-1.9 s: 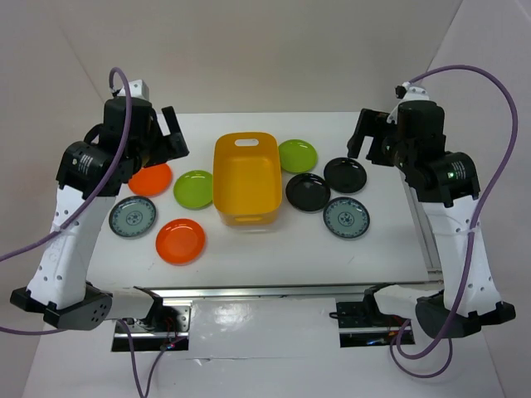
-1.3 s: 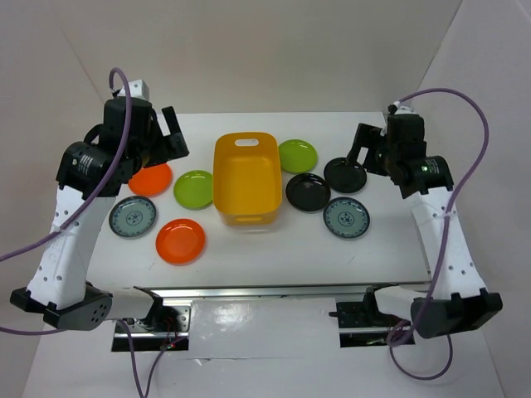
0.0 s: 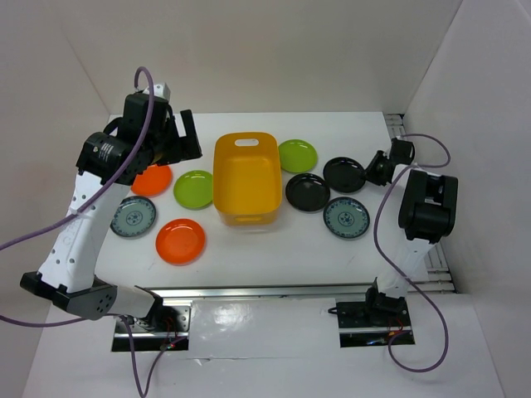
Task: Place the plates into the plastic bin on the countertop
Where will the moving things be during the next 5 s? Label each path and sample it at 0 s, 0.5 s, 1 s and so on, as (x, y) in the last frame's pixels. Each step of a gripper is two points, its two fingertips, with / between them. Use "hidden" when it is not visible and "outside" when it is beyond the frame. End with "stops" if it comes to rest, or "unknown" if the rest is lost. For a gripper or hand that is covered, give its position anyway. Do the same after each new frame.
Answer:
black plate: (344, 175) (334, 152) (324, 129) (279, 135) (258, 160) (245, 178) stops
robot's left gripper: (166, 153)/(199, 147) (166, 154)/(199, 148) (173, 152)/(205, 146) (155, 142)/(180, 127) (129, 175)/(149, 156) (116, 192)/(134, 169) (127, 250)/(138, 223) (133, 253)/(139, 227) (133, 248)/(136, 223) (131, 237)/(133, 221) (130, 229)/(131, 227)
robot's right gripper: (361, 175)/(364, 178) (366, 165)/(366, 165) (351, 131)/(351, 131) (266, 135)/(266, 135) (264, 157)/(264, 157) (242, 159)/(265, 154) (216, 149)/(239, 140) (227, 169)/(249, 157) (220, 192)/(239, 178) (219, 192)/(239, 178) (221, 184)/(242, 169)

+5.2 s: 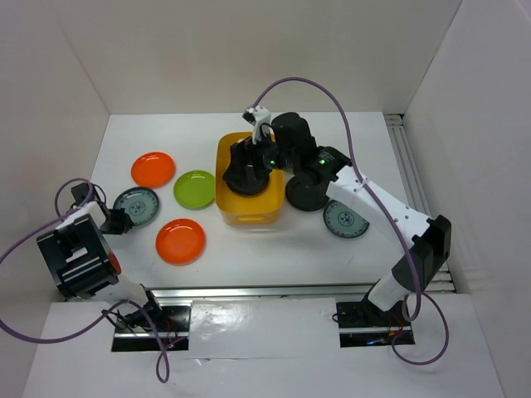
blue patterned plate: (136, 206) (172, 169) (213, 140) (246, 163) (248, 175) stops
orange plate: (154, 169) (154, 169) (154, 169) (154, 169) (154, 169) (154, 169) (154, 169) (154, 169) (156, 164) (179, 145) (233, 130)
robot's left gripper: (129, 228)/(129, 225) (113, 188)/(114, 187) (210, 145)/(211, 144) (231, 165)/(232, 164) (223, 166)/(239, 162) (200, 133)/(224, 122) (136, 193)/(149, 172) (140, 194)/(150, 174) (144, 179)/(145, 178) (138, 144)/(139, 143) (218, 144)/(219, 144)
robot's right gripper: (224, 176)/(245, 162) (231, 168)/(253, 155) (282, 124)/(316, 122) (305, 117)/(340, 119) (309, 117)/(343, 119) (304, 131)/(334, 132) (298, 139)/(323, 140) (294, 140)/(319, 140) (297, 137)/(322, 138) (299, 136)/(325, 137) (311, 125)/(338, 128)

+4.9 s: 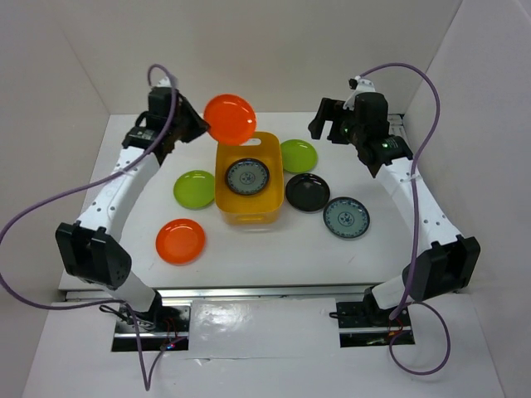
orange plate: (230, 119) (242, 156) (247, 173) (248, 176) (248, 176) (248, 176) (247, 176) (247, 176) (247, 176) (247, 176) hidden
green plate: (296, 156) (296, 156) (296, 156) (296, 156) (296, 156) (295, 156) (308, 143) (291, 124) (262, 150) (251, 167) (246, 176)
robot's left gripper: (206, 126)/(207, 125) (224, 164)/(225, 164) (220, 165)/(239, 162) (230, 141)/(256, 138) (177, 137)/(202, 127) (159, 150)/(182, 136) (151, 175)/(171, 158) (158, 198)/(178, 181) (165, 204)/(183, 188) (168, 200)/(184, 186) (171, 199)/(185, 186)
robot's right gripper: (310, 126)/(338, 129) (312, 125)/(339, 129) (311, 127)/(338, 130) (314, 147)/(335, 153) (309, 150)/(327, 155) (312, 156)/(314, 157) (323, 147)/(323, 147) (299, 115)/(299, 115) (275, 145)/(275, 145) (262, 159)/(263, 158) (228, 151)/(254, 144)

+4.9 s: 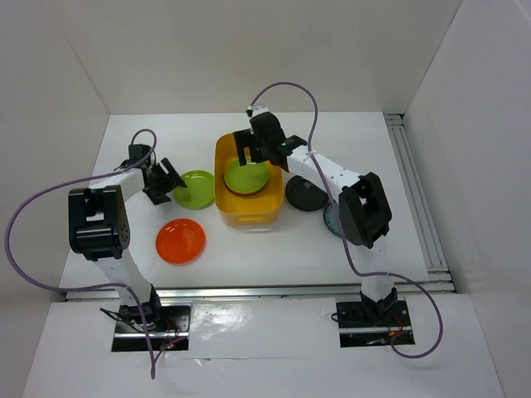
green plate: (195, 189) (197, 188) (187, 180) (209, 154) (231, 156) (244, 169) (246, 174) stops
black plate: (308, 192) (308, 192) (308, 192) (308, 192) (308, 192) (308, 192) (308, 192) (308, 192) (306, 190) (317, 169) (296, 135)
robot's left gripper: (170, 199)/(185, 186) (176, 197)/(182, 193) (170, 191)/(171, 190) (182, 146)/(184, 145) (221, 154)/(222, 154) (220, 161)/(235, 157) (229, 133)/(253, 128) (204, 145)/(228, 138) (192, 145)/(215, 137) (183, 149)/(207, 138) (144, 182)/(166, 163)
robot's right gripper: (240, 157)/(265, 151) (214, 131)/(241, 121) (226, 109)/(257, 101) (290, 104)/(320, 105) (306, 120)/(336, 122) (320, 141)/(347, 145) (322, 174)/(345, 177) (317, 186)/(333, 188) (322, 186)/(324, 186) (336, 164)/(338, 165) (322, 117)/(323, 117)

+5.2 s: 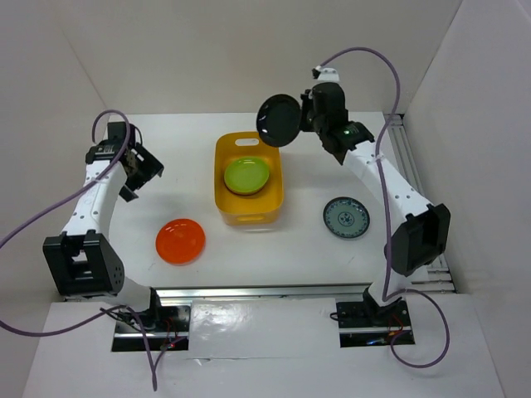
black plate: (279, 120) (250, 162) (240, 168) (246, 164) (245, 172) stops
orange plate: (180, 241) (180, 241) (180, 241) (180, 241) (180, 241) (180, 241) (191, 235) (169, 190) (219, 140) (246, 158) (243, 168)
robot's left gripper: (136, 195)/(157, 176) (136, 227)/(155, 205) (147, 240)/(166, 218) (155, 247)/(174, 225) (165, 268)/(183, 245) (169, 274)/(183, 254) (177, 254)/(177, 254) (156, 212)/(156, 212) (201, 150)/(201, 150) (228, 163)/(228, 163) (225, 155)/(246, 145)
robot's right gripper: (300, 115)/(301, 115) (260, 156)/(261, 156) (257, 155)/(258, 155) (252, 153)/(271, 148) (238, 147)/(261, 140) (237, 129)/(263, 120) (241, 132)/(266, 123) (256, 117)/(283, 111) (314, 136)/(340, 144) (346, 156)/(370, 171) (358, 169)/(380, 188)

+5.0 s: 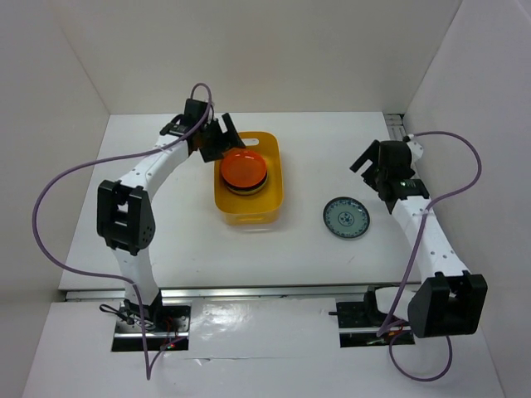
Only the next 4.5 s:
blue patterned plate: (346, 217) (346, 217) (346, 217) (341, 208) (337, 175) (275, 138) (248, 157) (245, 169) stops
robot's left gripper: (224, 157)/(244, 146) (215, 124)/(238, 115) (198, 142)/(221, 132) (201, 142)/(223, 132) (186, 145)/(209, 131) (163, 168)/(182, 149) (151, 178)/(167, 156) (151, 179)/(168, 158) (133, 152)/(152, 129) (141, 178)/(162, 155)
robot's right gripper: (358, 166)/(380, 184) (353, 217)/(371, 239) (349, 223)/(365, 244) (356, 224)/(357, 226) (357, 189)/(357, 189) (302, 131)/(302, 131) (265, 157)/(265, 157) (241, 152)/(265, 152) (332, 105)/(361, 114) (366, 136)/(399, 146)

